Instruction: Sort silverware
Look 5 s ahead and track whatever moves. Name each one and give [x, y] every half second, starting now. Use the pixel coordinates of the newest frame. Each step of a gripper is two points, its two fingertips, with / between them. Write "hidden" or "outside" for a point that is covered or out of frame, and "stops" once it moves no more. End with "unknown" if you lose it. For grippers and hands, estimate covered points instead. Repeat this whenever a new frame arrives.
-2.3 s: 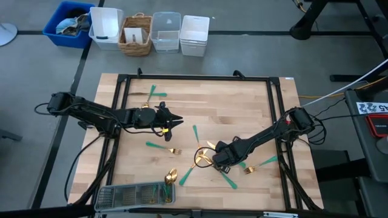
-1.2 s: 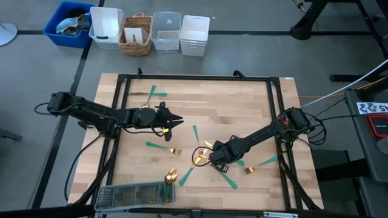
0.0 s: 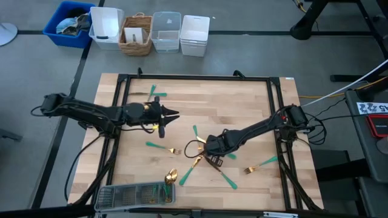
gold knife with green handle: [216, 147] [207, 143] [207, 142] [207, 142] [207, 142] [207, 142] [207, 142] [206, 142] stops
robot's left gripper: [179, 113]/[180, 116] [172, 109]/[172, 112] [170, 111]/[170, 114] [170, 111]/[170, 114] [170, 111]/[170, 114] [169, 112]/[170, 115] [169, 113]/[170, 116] [169, 113]/[169, 116] [169, 113]/[169, 116] [169, 113]/[169, 116] [170, 116]/[171, 119]
robot's right gripper: [218, 150]/[218, 149] [208, 141]/[208, 140] [207, 142]/[207, 140] [207, 142]/[207, 141] [205, 143]/[206, 139] [200, 144]/[201, 138] [200, 142]/[201, 136] [201, 141]/[201, 138] [201, 142]/[202, 140] [199, 141]/[199, 139] [205, 140]/[205, 138]

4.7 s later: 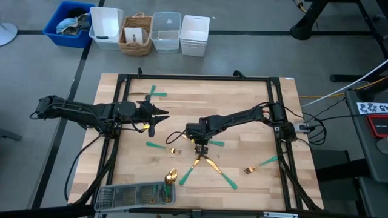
robot's left gripper: [169, 113]/[169, 116] [175, 119]/[175, 122] [188, 128]/[188, 131] [192, 134]/[191, 137] [191, 137]/[190, 140] stops
robot's right gripper: [199, 141]/[199, 139] [210, 134]/[210, 131] [220, 123]/[221, 120] [227, 116]/[228, 113] [214, 135]/[215, 133] [212, 145]/[212, 143] [211, 146]/[212, 139] [210, 145]/[211, 138] [214, 144]/[215, 137] [214, 143]/[214, 142] [212, 145]/[213, 144]

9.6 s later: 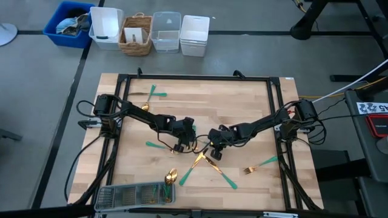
gold knife with green handle: [195, 137] [196, 134] [197, 130] [186, 126] [173, 137] [173, 145] [185, 144] [199, 139] [205, 140] [208, 139] [210, 138]
robot's left gripper: [194, 138]/[193, 141] [193, 139]/[193, 139] [191, 130]/[191, 130] [171, 119]/[171, 119] [160, 131]/[160, 131] [163, 137]/[163, 137] [179, 136]/[179, 136] [193, 130]/[193, 130] [200, 131]/[200, 131] [202, 129]/[202, 129] [206, 127]/[206, 127]
robot's right gripper: [211, 146]/[211, 146] [210, 147]/[211, 145] [213, 142]/[214, 139] [216, 140]/[217, 137] [208, 146]/[208, 143] [199, 127]/[199, 124] [202, 131]/[201, 128] [204, 133]/[203, 131] [204, 134]/[203, 132] stops

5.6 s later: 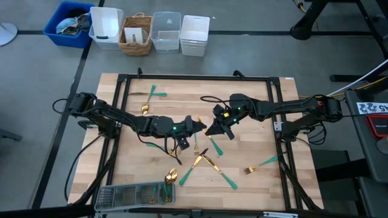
gold knife with green handle: [209, 135] [206, 130] [209, 126] [211, 123] [213, 120] [214, 119] [214, 119] [214, 119] [186, 126] [158, 133] [136, 148]
robot's left gripper: [207, 125]/[206, 127] [203, 120]/[202, 123] [196, 117]/[196, 120] [191, 111]/[194, 116] [194, 109]/[198, 115] [194, 114]/[197, 120] [200, 115]/[202, 121] [201, 116]/[201, 117] [196, 116]/[196, 116] [155, 120]/[155, 120] [122, 138]/[122, 138]
robot's right gripper: [205, 136]/[205, 135] [203, 130]/[203, 130] [203, 129]/[203, 129] [201, 121]/[201, 121] [202, 118]/[202, 118] [203, 119]/[203, 119] [203, 119]/[203, 119] [203, 119]/[203, 119] [203, 120]/[202, 117] [209, 121]/[208, 117] [209, 122]/[209, 118]

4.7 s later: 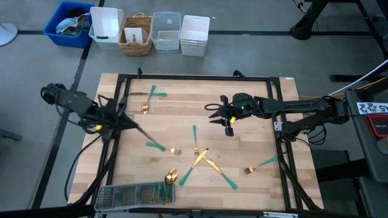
gold knife with green handle: [147, 136] [128, 157] [127, 172] [131, 184] [131, 189] stops
robot's left gripper: [138, 127]/[138, 127] [121, 143]/[121, 143] [128, 163]/[128, 163] [136, 179]/[136, 180] [139, 182]/[139, 183] [135, 186]/[135, 187] [135, 183]/[135, 184] [159, 133]/[159, 134] [172, 125]/[173, 126] [174, 119]/[174, 120] [174, 121]/[174, 121]
robot's right gripper: [209, 122]/[209, 118] [209, 122]/[209, 118] [209, 122]/[209, 118] [209, 122]/[209, 118] [209, 122]/[209, 118] [209, 122]/[209, 118] [209, 122]/[209, 118] [212, 132]/[211, 129] [211, 144]/[210, 140] [203, 154]/[202, 150] [200, 156]/[199, 152]

